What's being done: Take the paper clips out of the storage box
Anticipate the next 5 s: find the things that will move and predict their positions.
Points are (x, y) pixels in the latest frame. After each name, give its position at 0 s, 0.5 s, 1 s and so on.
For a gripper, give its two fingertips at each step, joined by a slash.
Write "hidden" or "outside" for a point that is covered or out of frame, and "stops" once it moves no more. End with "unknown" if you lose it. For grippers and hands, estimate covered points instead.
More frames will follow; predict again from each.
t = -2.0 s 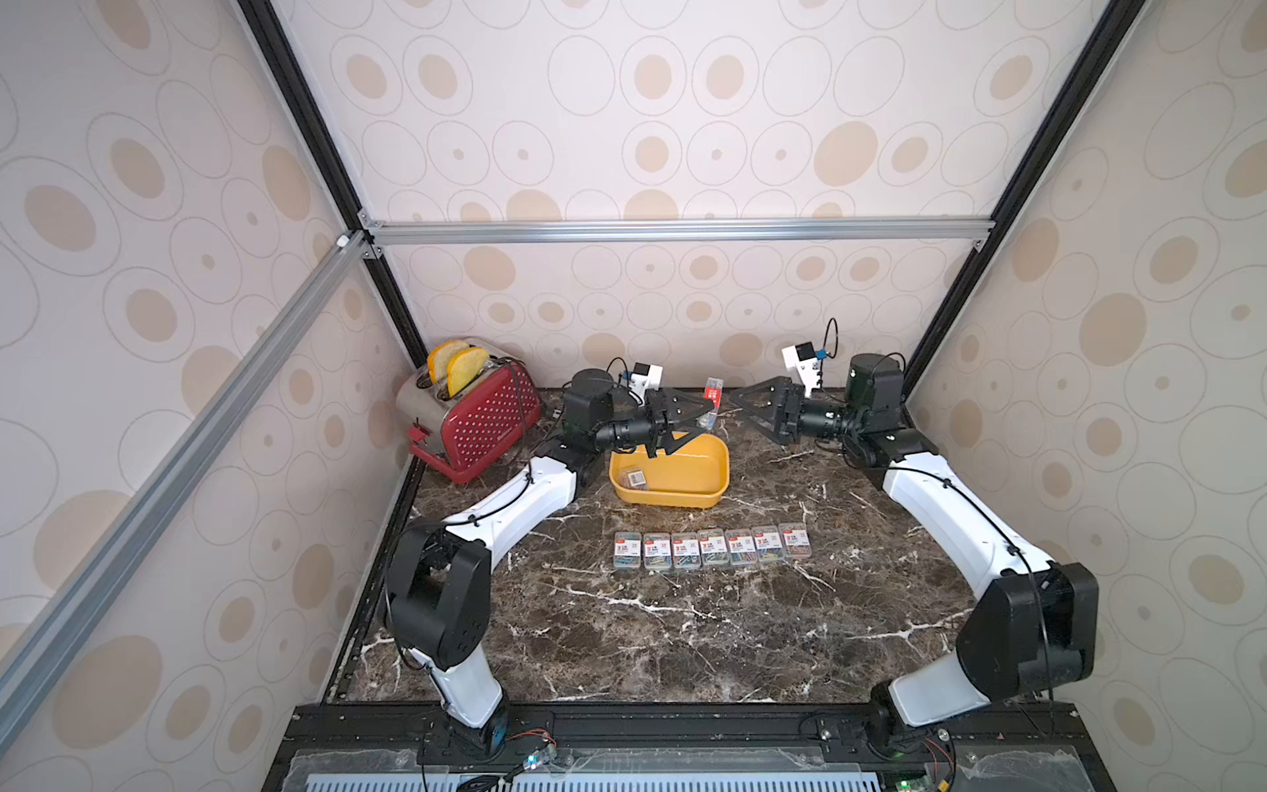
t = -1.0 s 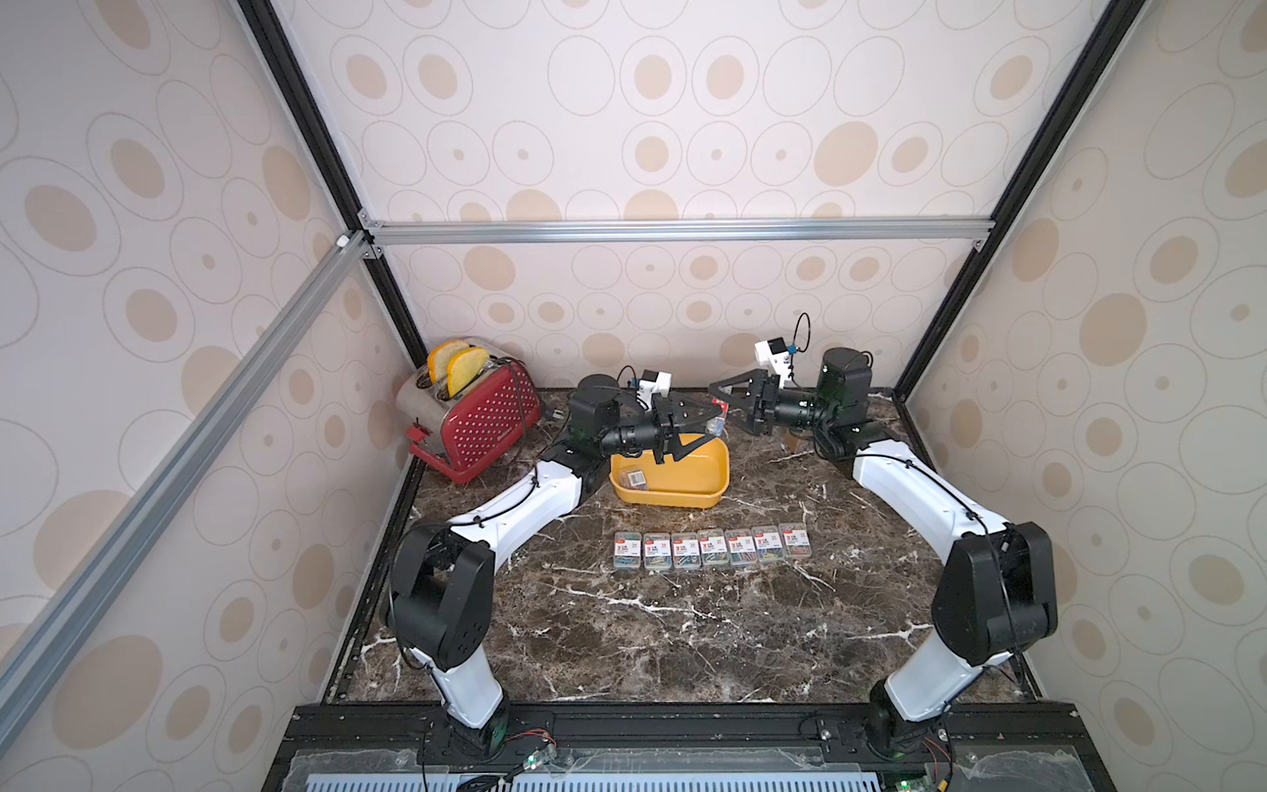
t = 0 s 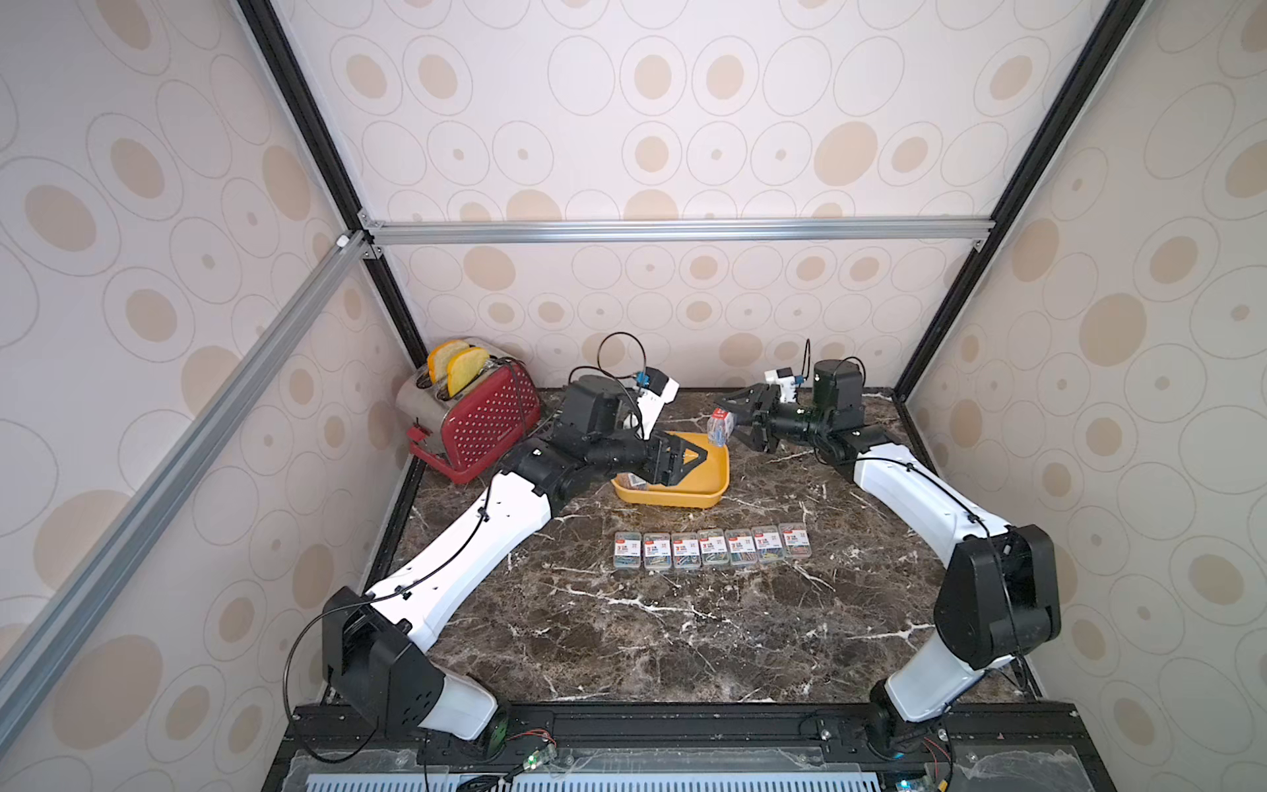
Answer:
clear paper clip box with red label: (721, 426) (720, 427) (717, 429) (720, 433) (698, 427) (688, 453) (682, 487) (677, 515) (680, 515) (702, 504) (781, 493)
robot's left gripper: (672, 441)/(704, 455) (684, 443)/(720, 469) (687, 423)/(723, 448) (699, 425)/(723, 443) (697, 431)/(709, 439) (672, 459)/(681, 466) (673, 510)/(681, 514) (681, 521)/(689, 524) (684, 525)/(691, 528) (671, 504)/(697, 513) (644, 448)/(675, 452)
robot's right gripper: (715, 401)/(720, 424) (714, 404)/(718, 428) (713, 407)/(718, 431) (710, 415)/(716, 438) (711, 407)/(724, 437) (727, 462)/(755, 458) (698, 540)/(719, 487) (688, 550)/(702, 493) (689, 537)/(697, 503) (699, 534)/(711, 503) (785, 517)/(809, 506)

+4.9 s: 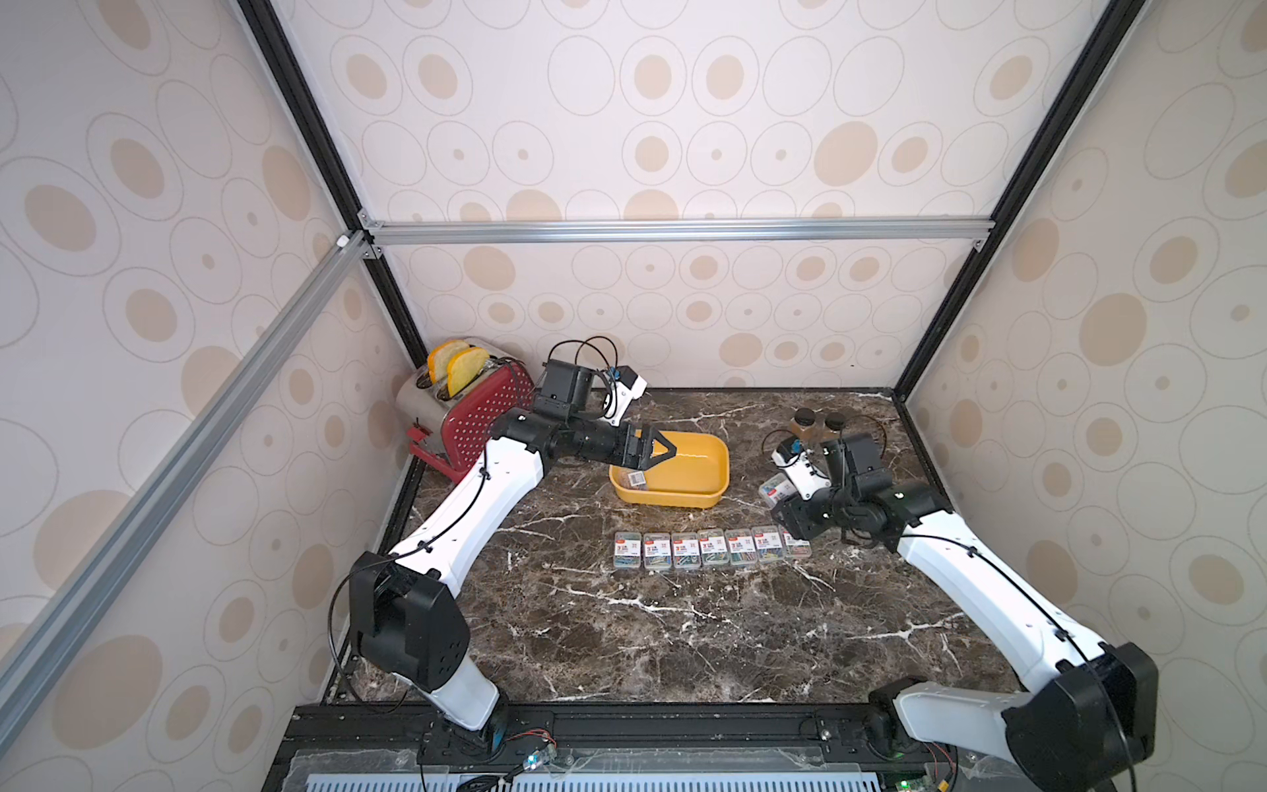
clear paper clip box with red label: (776, 491) (811, 509) (827, 527) (824, 537) stops
robot's left gripper: (643, 448)/(674, 452) (642, 466)/(673, 466) (643, 464)/(673, 464) (643, 464)/(674, 464) (643, 465)/(675, 465) (646, 466)/(677, 466) (646, 464)/(678, 464) (646, 465)/(679, 465) (633, 463)/(676, 467) (627, 462)/(671, 472) (619, 473)/(663, 478)
robot's right gripper: (774, 515)/(797, 501) (818, 530)/(845, 530) (818, 546)/(845, 546) (817, 547)/(844, 548) (813, 545)/(846, 547) (836, 524)/(865, 528) (840, 538)/(869, 542) (840, 537)/(871, 541) (808, 491)/(853, 492) (789, 479)/(831, 478) (780, 480)/(820, 480)

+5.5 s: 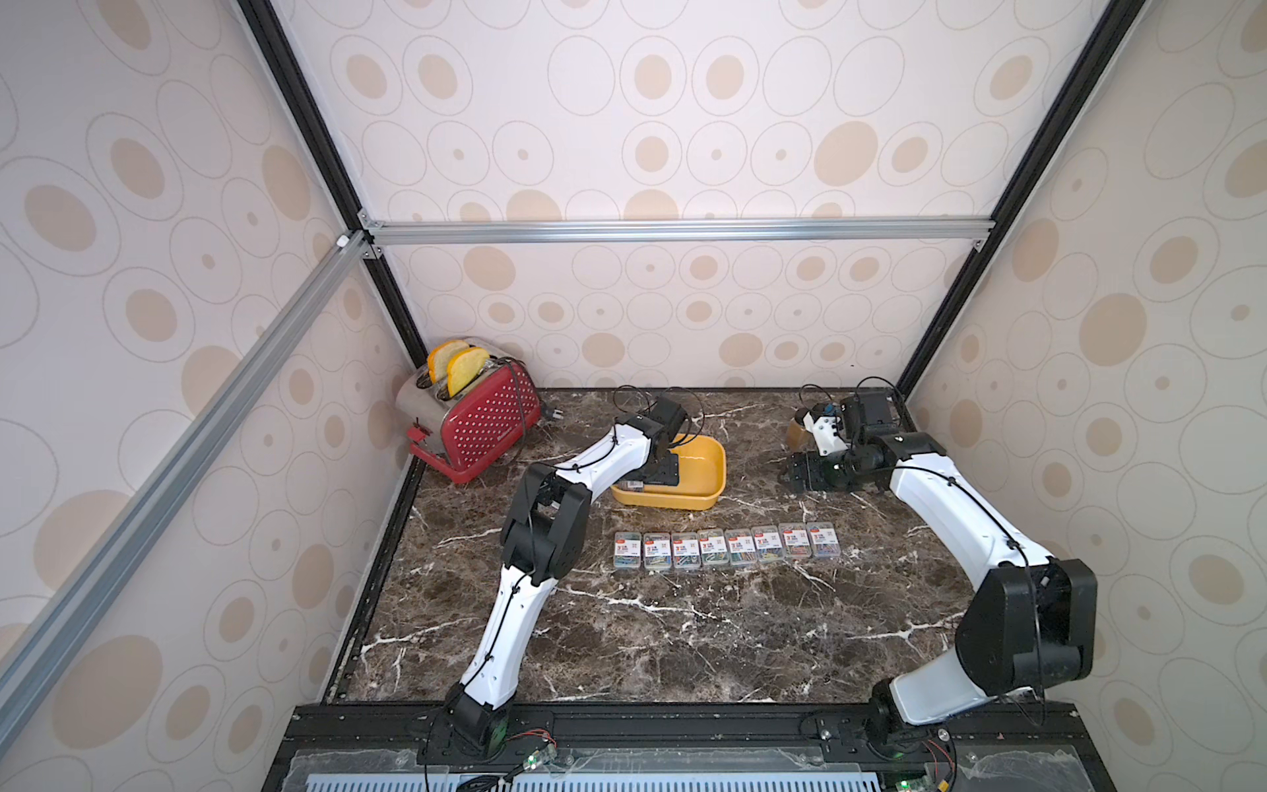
clear paper clip box with red label: (636, 481) (641, 485) (644, 485) (669, 460) (698, 428) (709, 415) (713, 410) (718, 411) (727, 434) (727, 466) (712, 511)
robot's left gripper: (619, 477)/(663, 478) (635, 483)/(678, 484) (645, 483)/(665, 485) (668, 449)/(689, 447) (700, 430)/(714, 420) (712, 388)/(719, 376) (723, 392)/(730, 378) (718, 398)/(728, 383) (675, 408)/(701, 388) (644, 442)/(676, 425) (643, 489)/(675, 473)
robot's right gripper: (779, 479)/(818, 478) (779, 479)/(818, 478) (781, 477)/(813, 477) (764, 455)/(793, 456) (742, 416)/(754, 426) (717, 411)/(721, 423) (714, 397)/(714, 409) (710, 407)/(712, 415) (720, 444)/(730, 443) (722, 487)/(735, 474) (712, 529)/(723, 504)

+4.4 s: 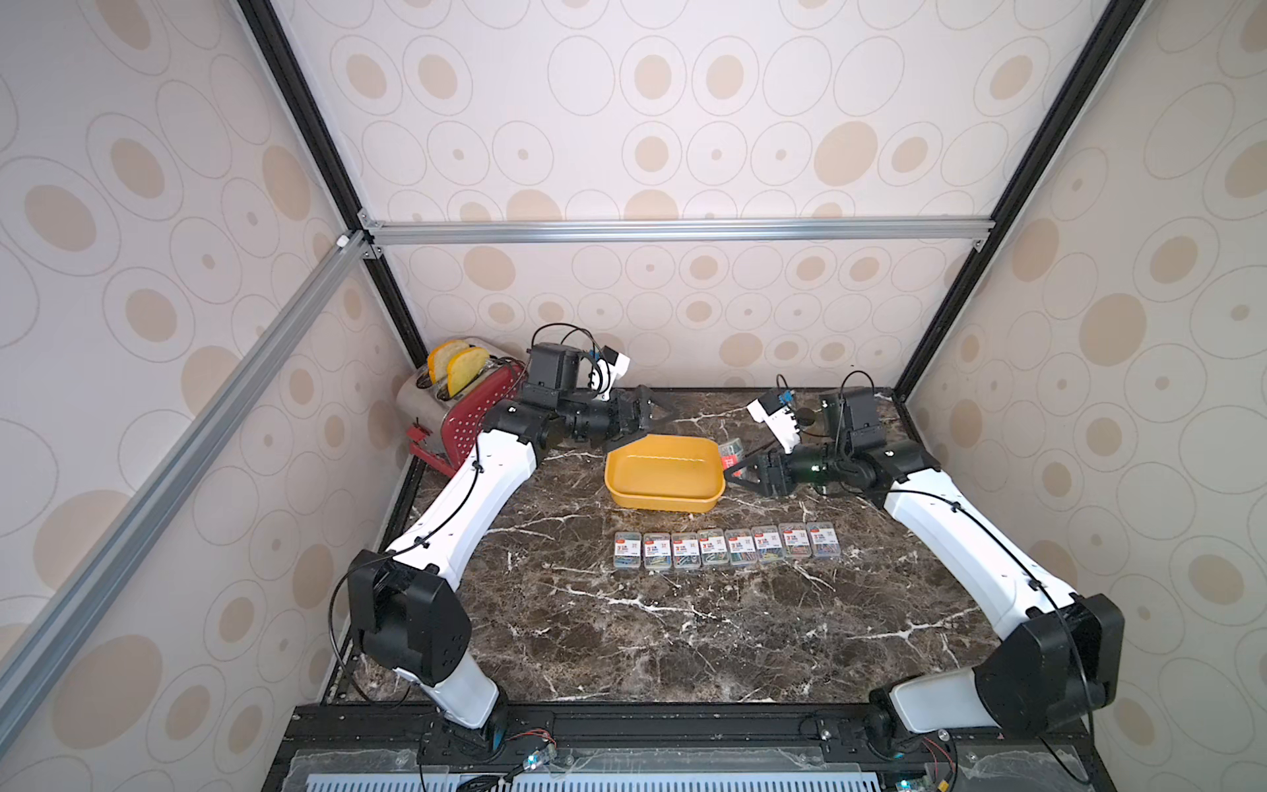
clear paper clip box with red label: (731, 455) (713, 511) (711, 511) (711, 511) (708, 511) (705, 511) (702, 505) (692, 486) (691, 469) (695, 465) (699, 461)
robot's left gripper: (647, 432)/(678, 415) (641, 479)/(673, 463) (663, 506)/(695, 493) (682, 515)/(708, 503) (694, 517)/(710, 508) (703, 516)/(710, 512) (693, 505)/(700, 501) (684, 484)/(691, 482) (676, 458)/(686, 460) (686, 461)/(697, 465) (688, 458)/(699, 463)
robot's right gripper: (726, 474)/(739, 464) (712, 530)/(723, 506) (709, 529)/(720, 503) (707, 531)/(717, 505) (705, 531)/(715, 504) (706, 534)/(716, 507) (724, 499)/(758, 460) (724, 455)/(757, 464) (718, 432)/(736, 475) (717, 425)/(729, 472) (712, 429)/(720, 478)

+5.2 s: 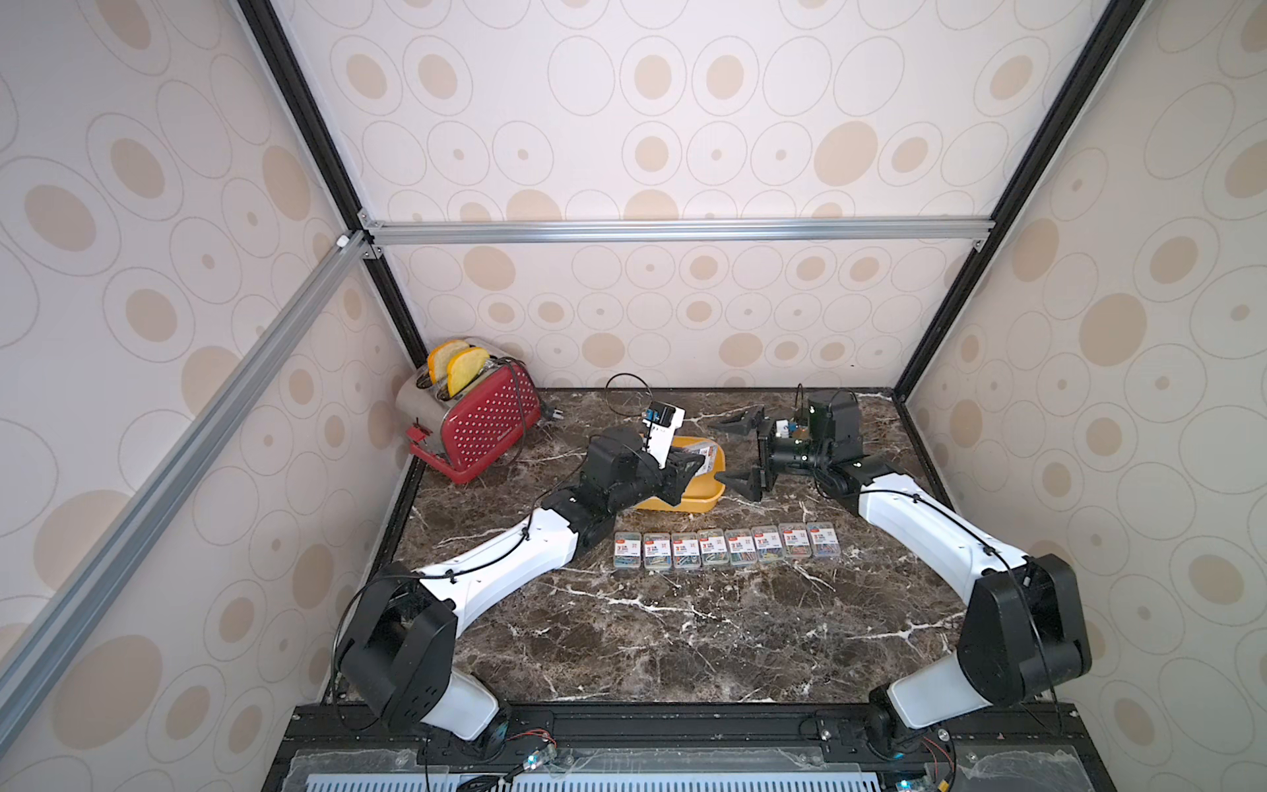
clear paper clip box with red label: (701, 459) (709, 451) (707, 449) (746, 465) (834, 498) (871, 530) (862, 543) (858, 543) stops
robot's left gripper: (691, 453)/(702, 458) (697, 444)/(706, 449) (697, 444)/(707, 448) (682, 443)/(712, 460) (657, 459)/(690, 475) (645, 470)/(679, 483) stops
robot's right gripper: (709, 426)/(715, 476) (708, 433)/(711, 473) (706, 432)/(708, 461) (735, 435)/(744, 457) (823, 482)/(847, 491) (856, 521)/(884, 521) (847, 538)/(874, 537) (842, 534)/(869, 534) (831, 525)/(866, 527) (849, 505)/(884, 511) (874, 522)/(908, 530)

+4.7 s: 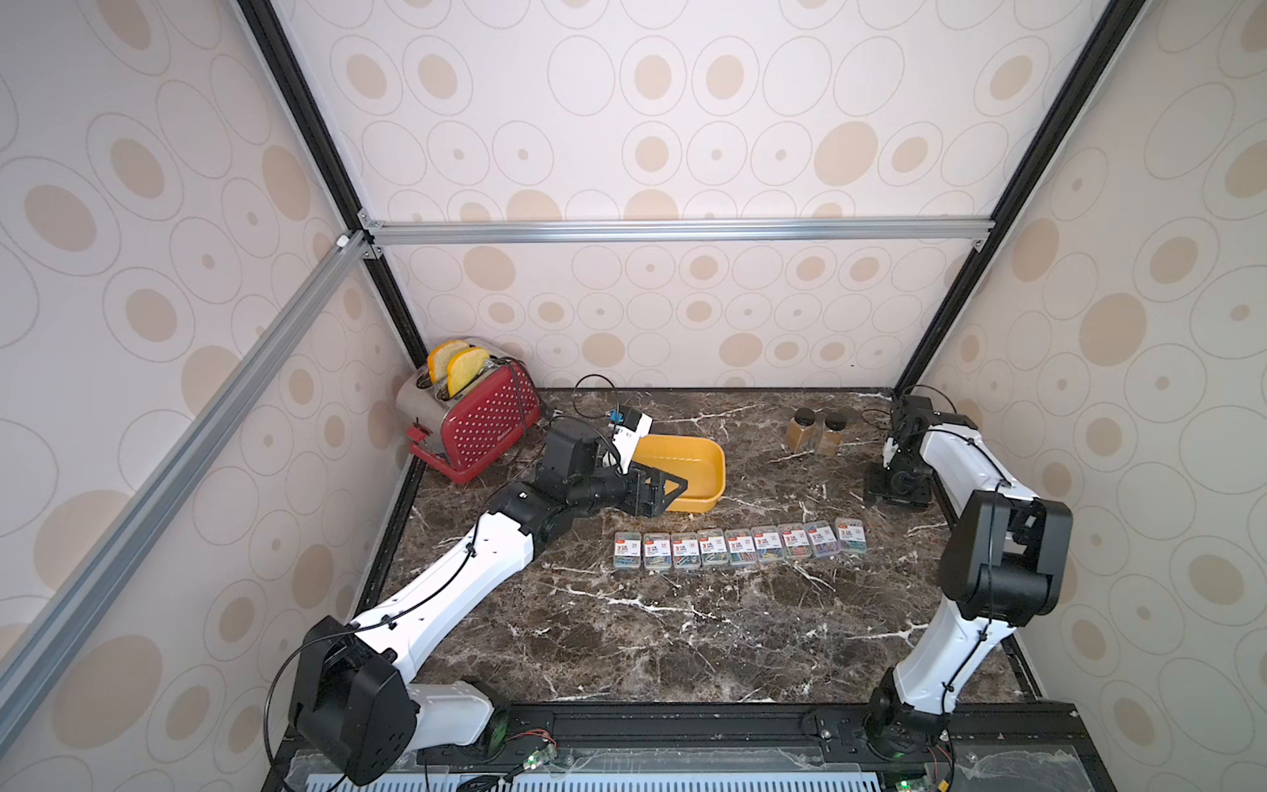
robot's left gripper: (651, 472)/(684, 484) (652, 472)/(685, 484) (652, 473)/(685, 485) (639, 474)/(681, 488) (572, 461)/(624, 469) (495, 475)/(551, 473) (454, 495)/(508, 485) (453, 486)/(504, 475) (469, 507)/(518, 501) stops
robot's right gripper: (867, 505)/(900, 511) (869, 526)/(901, 534) (859, 532)/(890, 541) (873, 516)/(916, 529) (873, 479)/(929, 492) (850, 505)/(903, 511) (827, 506)/(877, 503) stops

